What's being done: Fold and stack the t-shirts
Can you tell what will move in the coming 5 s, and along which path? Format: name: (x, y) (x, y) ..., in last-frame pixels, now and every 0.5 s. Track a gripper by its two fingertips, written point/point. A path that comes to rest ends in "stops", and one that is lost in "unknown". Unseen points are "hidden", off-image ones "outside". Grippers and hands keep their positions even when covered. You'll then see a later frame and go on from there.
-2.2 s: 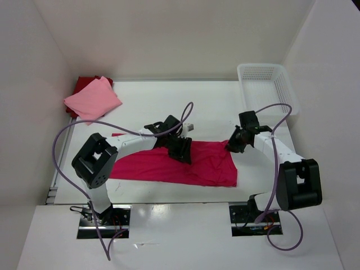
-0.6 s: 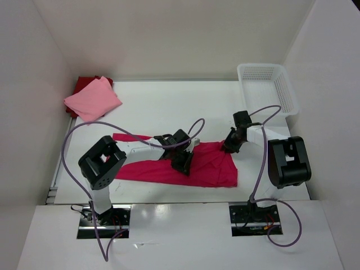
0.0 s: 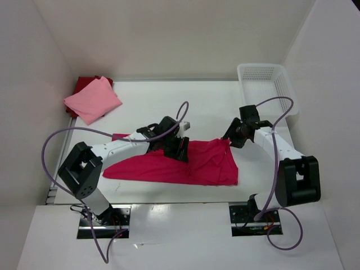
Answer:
crimson t-shirt: (170, 160) (168, 161) (164, 161) (161, 160) (154, 146) (148, 136) (146, 132) (145, 131) (160, 137) (177, 142) (181, 143)
robot's left gripper: (179, 159)/(187, 161) (158, 144)/(163, 142) (146, 147)/(150, 143) (154, 127)/(156, 126) (154, 126)/(155, 125) (151, 131)/(154, 130) (140, 129)/(143, 127) (137, 134)/(141, 132) (137, 139)/(142, 136) (145, 159)/(152, 156) (151, 189)/(160, 186)
robot's right gripper: (223, 139)/(230, 144) (215, 150)/(215, 150) (223, 152)/(224, 153) (208, 151)/(208, 151) (198, 154)/(198, 154) (177, 86)/(179, 87) (176, 128)/(177, 128) (156, 149)/(164, 152) (162, 148)/(162, 148) (195, 153)/(206, 157) (202, 177)/(211, 181)

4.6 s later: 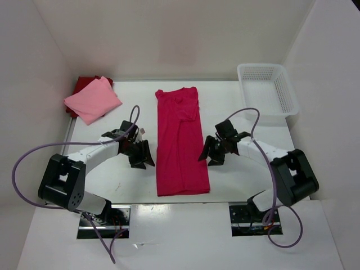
crimson t-shirt: (181, 143) (181, 143) (181, 143) (181, 135) (180, 126) (180, 122) (181, 120) (180, 120) (179, 126) (176, 134) (176, 134)
robot's left gripper: (146, 168)/(154, 165) (154, 194)/(163, 191) (162, 195)/(163, 194) (161, 189)/(161, 189) (155, 141)/(155, 141) (158, 126)/(158, 126) (154, 115)/(159, 112) (170, 144)/(174, 143) (161, 159)/(165, 158) (160, 155)/(165, 153) (163, 163)/(168, 161)
robot's right gripper: (198, 161)/(207, 164) (204, 179)/(212, 183) (207, 188)/(209, 189) (207, 184)/(207, 184) (203, 137)/(203, 137) (204, 122)/(204, 122) (203, 114)/(207, 116) (194, 140)/(194, 140) (189, 160)/(189, 160) (180, 145)/(180, 145) (175, 148)/(175, 148)

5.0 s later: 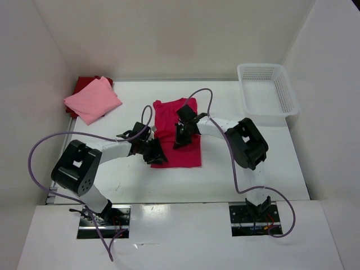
crimson t-shirt: (176, 134) (176, 134) (175, 134) (175, 134) (176, 136) (180, 147) (182, 135) (185, 128) (185, 128) (183, 131) (184, 133)
robot's left gripper: (162, 163)/(167, 161) (158, 165)/(164, 163) (146, 163)/(153, 160) (149, 167)/(153, 165) (151, 166)/(151, 166) (148, 176)/(148, 176) (157, 120)/(157, 120) (159, 107)/(160, 107) (168, 107)/(171, 105) (168, 147)/(171, 145) (168, 135)/(171, 133)
robot's right gripper: (175, 148)/(175, 148) (173, 119)/(173, 119) (189, 142)/(189, 142) (195, 166)/(200, 167) (197, 166)/(197, 166) (201, 182)/(201, 182) (208, 121)/(208, 121) (204, 107)/(206, 108) (202, 115)/(202, 115) (200, 139)/(200, 139) (200, 132)/(200, 132)

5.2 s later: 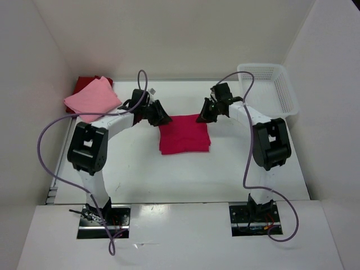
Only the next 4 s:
crimson t-shirt: (184, 134) (180, 133) (180, 133) (187, 131) (156, 85) (112, 94) (104, 97) stops
robot's left gripper: (168, 123)/(172, 121) (156, 124)/(163, 119) (149, 132)/(159, 125) (171, 130)/(172, 129) (156, 77)/(157, 77) (84, 119)/(87, 104) (96, 119)/(103, 106) (116, 139)/(126, 127) (145, 153)/(157, 145)
robot's right gripper: (197, 122)/(197, 122) (196, 123)/(196, 123) (193, 111)/(200, 114) (205, 114)/(212, 118) (216, 116)/(223, 121) (212, 120)/(219, 124) (202, 132)/(214, 139) (198, 141)/(211, 147) (199, 141)/(213, 147)

